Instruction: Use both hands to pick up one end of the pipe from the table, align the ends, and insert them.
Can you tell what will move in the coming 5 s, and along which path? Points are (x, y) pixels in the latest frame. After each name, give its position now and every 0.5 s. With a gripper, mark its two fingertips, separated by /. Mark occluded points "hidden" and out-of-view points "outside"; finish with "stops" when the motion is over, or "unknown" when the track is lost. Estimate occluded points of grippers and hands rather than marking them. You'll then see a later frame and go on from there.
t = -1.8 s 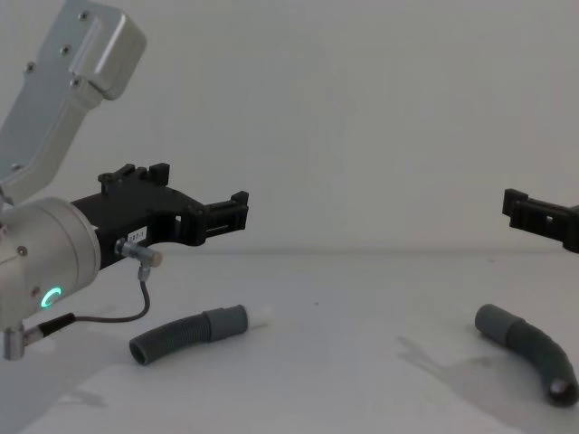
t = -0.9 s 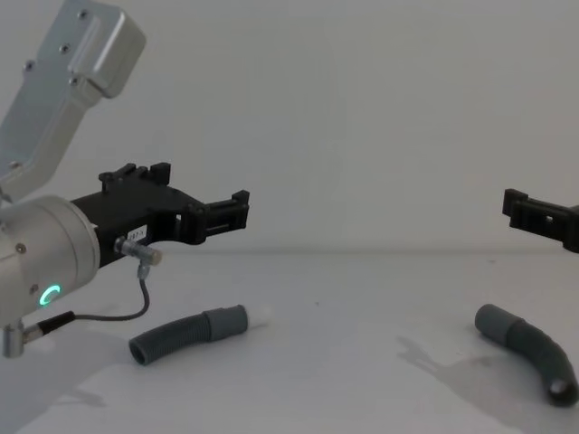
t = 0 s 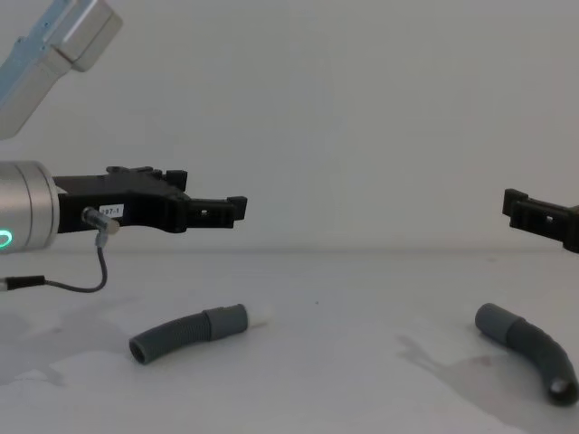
robot's left gripper: (182, 176)/(239, 204) (185, 194)/(231, 228) (179, 227)/(221, 261) (182, 255)/(223, 285) (189, 279)/(231, 308) (193, 296)/(233, 325) (203, 306)/(232, 327) (209, 312)/(223, 322) stops
robot's right gripper: (513, 209)/outside (513, 209)/outside (513, 209)/outside (513, 209)/outside (513, 209)/outside (513, 209)/outside (513, 209)/outside (513, 209)/outside (504, 214)/(577, 197) (501, 241)/(569, 227) (495, 296)/(560, 282)

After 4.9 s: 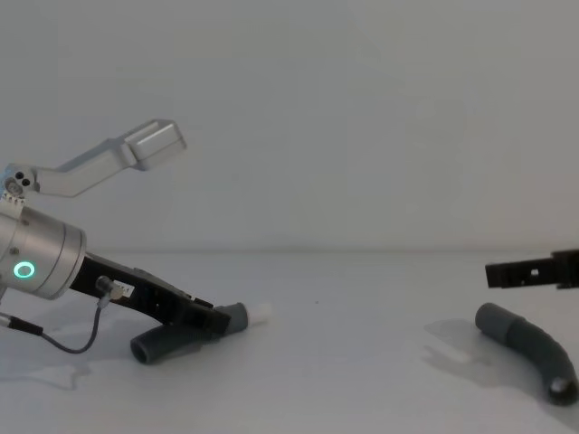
gray hose with white connector: (197, 330) (197, 330) (197, 330) (197, 330) (197, 330) (197, 330) (197, 329) (207, 292) (224, 252) (242, 235) (257, 225)
gray hose with socket cuff: (533, 349) (533, 349) (533, 349) (530, 349) (527, 349) (523, 354) (523, 353) (522, 302) (519, 256) (509, 249) (499, 262)
robot's left gripper: (210, 313)/(224, 323) (210, 313)/(224, 323) (210, 313)/(224, 323) (210, 313)/(224, 323) (210, 313)/(223, 323) (210, 313)/(223, 323) (210, 312)/(224, 322) (218, 275)/(231, 286) (239, 230)/(248, 244) (256, 217)/(261, 235) (275, 204)/(273, 225)
robot's right gripper: (496, 284)/(562, 271) (494, 326)/(557, 309) (494, 342)/(557, 322) (493, 359)/(555, 338) (501, 361)/(543, 347) (515, 358)/(532, 352) (515, 356)/(532, 350) (511, 307)/(528, 300) (513, 254)/(527, 245) (500, 247)/(509, 234) (483, 270)/(486, 253)

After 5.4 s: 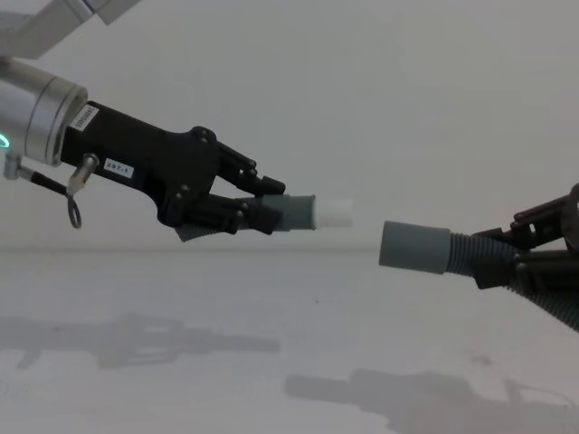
gray hose with white connector: (263, 215) (266, 213) (268, 212) (271, 211) (275, 212) (279, 209) (281, 210) (283, 212) (285, 211) (288, 210) (288, 205)
gray hose with socket cuff: (492, 268) (493, 268) (493, 268) (497, 265) (499, 248) (503, 235) (502, 238) (501, 241) (495, 244) (487, 246) (480, 245)
robot's left gripper: (282, 193)/(277, 216) (284, 191)/(278, 215) (286, 189)/(279, 214) (290, 189)/(283, 213) (293, 190)/(286, 214) (297, 187)/(291, 211) (298, 187)/(292, 211) (301, 190)/(294, 214) (303, 190)/(297, 214) (305, 188)/(299, 212) (305, 184)/(300, 209)
robot's right gripper: (477, 275)/(479, 256) (475, 274)/(476, 254) (474, 275)/(477, 255) (477, 272)/(481, 253) (479, 256)/(485, 239) (484, 244)/(490, 229) (486, 251)/(492, 236) (484, 252)/(490, 237) (477, 250)/(483, 235) (467, 253)/(473, 238) (461, 250)/(467, 235)

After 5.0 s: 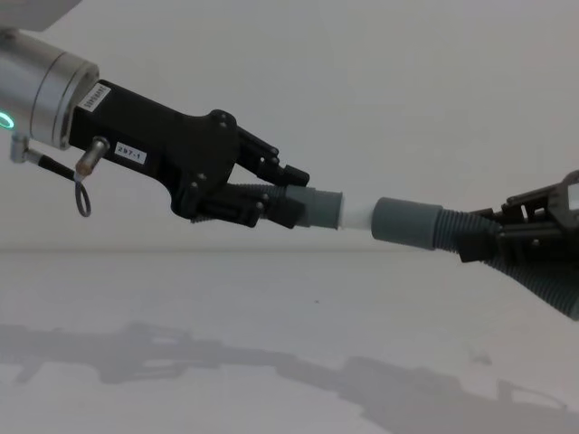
gray hose with white connector: (288, 205) (285, 204) (281, 204) (278, 202) (276, 202) (277, 204) (280, 204) stops
robot's left gripper: (305, 184)/(300, 209) (304, 183)/(298, 208) (300, 182)/(294, 207) (296, 179)/(292, 204) (292, 180)/(287, 205) (294, 182)/(290, 206) (298, 182)/(294, 207) stops

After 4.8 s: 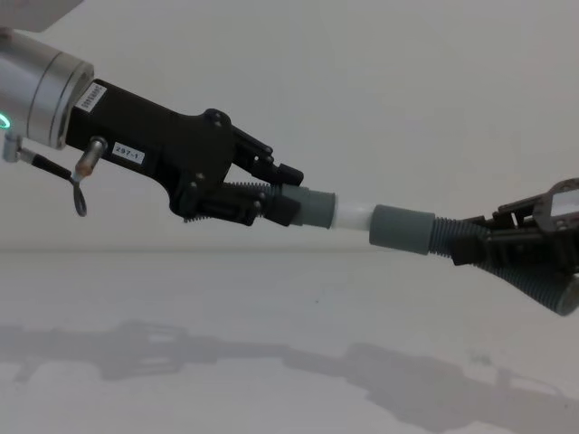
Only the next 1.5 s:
gray hose with socket cuff: (476, 249) (473, 246) (471, 242) (470, 236)
robot's right gripper: (454, 254)/(461, 241) (451, 251)/(458, 238) (449, 247)/(456, 234) (445, 240)/(452, 227)

